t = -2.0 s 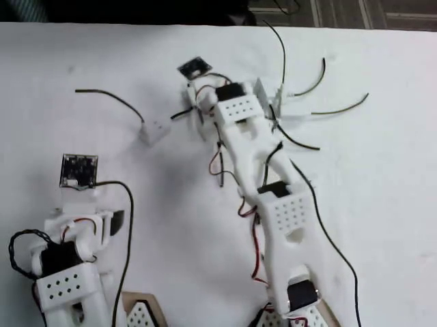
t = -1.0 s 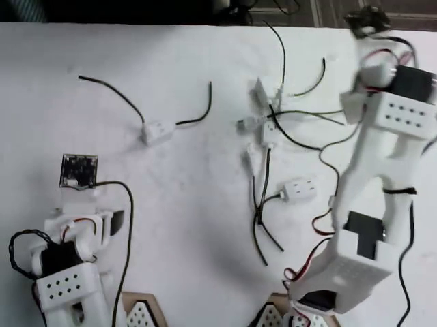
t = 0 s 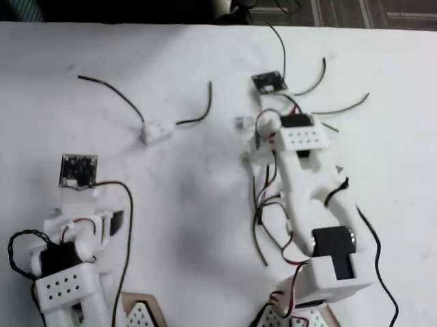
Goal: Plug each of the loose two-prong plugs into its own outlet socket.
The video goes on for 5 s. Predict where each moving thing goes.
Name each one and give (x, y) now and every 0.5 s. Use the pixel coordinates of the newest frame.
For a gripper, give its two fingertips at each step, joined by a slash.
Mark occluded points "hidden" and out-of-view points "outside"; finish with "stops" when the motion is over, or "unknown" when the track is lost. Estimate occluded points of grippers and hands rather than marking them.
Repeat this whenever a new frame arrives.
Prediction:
white two-prong plug with black cord: (249, 123) (248, 123) hidden hidden (237, 123) stops
left gripper: (120, 214)/(109, 217) (120, 214)/(109, 217) (120, 214)/(109, 217) (120, 214)/(109, 217) (120, 214)/(109, 217) (120, 214)/(109, 217) (131, 208)/(120, 212) (138, 199)/(127, 205) (106, 183)/(97, 193) (85, 181)/(78, 191) (85, 181)/(78, 191)
right gripper: (257, 151)/(278, 147) (258, 155)/(274, 152) (249, 166)/(265, 161) (241, 178)/(256, 169) (210, 202)/(222, 190) (192, 207)/(206, 193) (230, 212)/(245, 202) (264, 220)/(279, 211) (225, 226)/(238, 213) (198, 228)/(210, 208) (190, 212)/(205, 198)

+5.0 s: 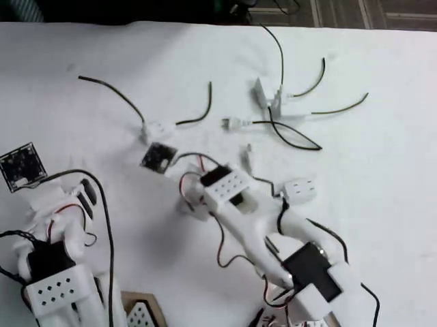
white outlet socket with black cord: (199, 207) (199, 198) (199, 177) (182, 173) (178, 181) (180, 183) (180, 183) (180, 183) (180, 183) (174, 182) (160, 179)
left gripper: (85, 181)/(78, 191) (85, 181)/(78, 191) (85, 181)/(78, 191) (86, 182)/(78, 192) (88, 183)/(80, 193) (115, 183)/(105, 192) (152, 180)/(142, 183) (184, 179)/(173, 175) (190, 185)/(173, 179) (187, 185)/(166, 178) (174, 184)/(152, 176)
right gripper: (190, 212)/(205, 198) (190, 201)/(206, 192) (189, 180)/(206, 173) (172, 174)/(189, 173) (169, 180)/(189, 181) (226, 181)/(244, 180) (265, 182)/(281, 182) (290, 184)/(305, 187) (290, 190)/(305, 191) stops

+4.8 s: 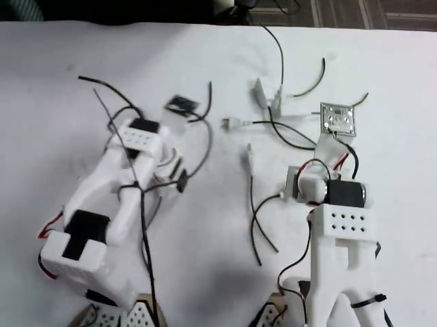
white outlet socket with black cord: (167, 181) (150, 178) (150, 178) (159, 179) (189, 195) (200, 203) stops
left gripper: (182, 185)/(158, 177) (163, 183)/(141, 174) (163, 181)/(142, 173) (167, 183)/(151, 175) (197, 200)/(182, 190) (203, 207)/(189, 197) (182, 195)/(170, 188) (151, 190)/(141, 187) (114, 198)/(104, 198) (115, 200)/(105, 200) (116, 202)/(106, 202)
right gripper: (290, 190)/(305, 191) (290, 190)/(305, 191) (290, 190)/(305, 191) (290, 190)/(305, 191) (290, 190)/(305, 191) (290, 190)/(305, 191) (290, 190)/(305, 191) (288, 187)/(303, 187) (278, 176)/(294, 170) (254, 148)/(269, 140) (239, 130)/(253, 120)

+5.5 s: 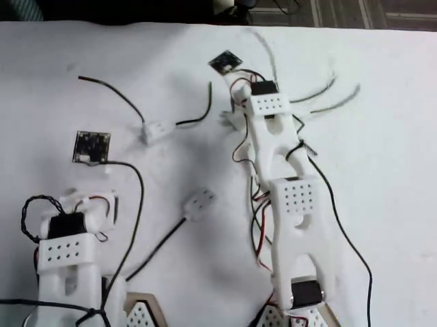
white two-prong plug with black cord: (235, 119) (242, 111) (258, 138) (275, 187) (275, 188) (273, 185) (272, 183) (271, 183) (272, 181) (274, 180) (271, 183)
white outlet socket with two inserted plugs: (282, 106) (279, 113) (282, 118) (286, 130) stops
right gripper: (239, 127)/(249, 119) (247, 115)/(256, 109) (275, 125)/(282, 117) (308, 144)/(313, 134) (313, 144)/(322, 136) (316, 142)/(329, 138) (286, 150)/(301, 152) (258, 169)/(272, 178) (263, 174)/(275, 185) (269, 175)/(278, 184) (266, 180)/(277, 184)

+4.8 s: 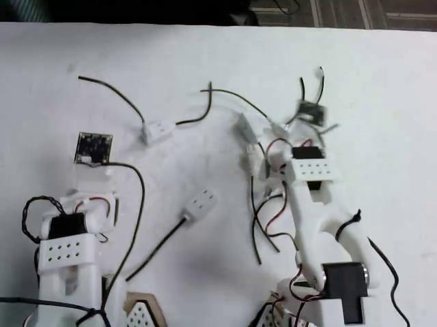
white two-prong plug with black cord: (274, 183) (265, 183) hidden hidden hidden hidden hidden hidden hidden hidden hidden
left gripper: (117, 203)/(107, 203) (117, 203)/(107, 203) (117, 203)/(107, 203) (117, 203)/(107, 203) (118, 203)/(108, 203) (131, 208)/(122, 207) (148, 215)/(139, 212) (157, 219)/(149, 215) (157, 219)/(148, 215) (136, 207)/(127, 205) (130, 201)/(120, 200)
right gripper: (269, 178)/(279, 185) (259, 182)/(271, 183) (255, 186)/(267, 189) (255, 186)/(266, 188) (261, 201)/(272, 197) (236, 218)/(245, 211) (202, 234)/(210, 226) (181, 244)/(188, 234) (179, 243)/(186, 233) (184, 235)/(192, 226) (179, 236)/(186, 226)

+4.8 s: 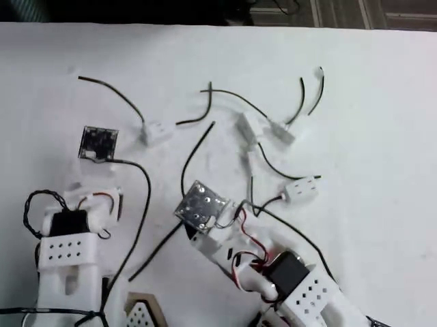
white outlet socket with black cord: hidden (201, 202) (201, 203) (201, 203) (201, 203) (201, 204) (200, 203) (199, 204) (198, 209) (199, 212) (200, 214)
white two-prong plug with black cord: hidden hidden hidden hidden hidden (203, 191) (203, 192) (203, 193) (203, 201) (206, 203) (208, 205)
left gripper: (121, 198)/(111, 198) (143, 206)/(133, 203) (148, 211)/(138, 207) (148, 214)/(139, 209) (131, 206)/(122, 203) (120, 200)/(111, 200) stops
right gripper: (188, 230)/(196, 220) (165, 245)/(171, 234) (158, 240)/(164, 230) (157, 232)/(163, 222) (182, 208)/(190, 200) (198, 194)/(207, 187) (198, 195)/(207, 187) (198, 196)/(207, 188) (198, 203)/(207, 196) (201, 206)/(210, 198) (203, 208)/(212, 200)

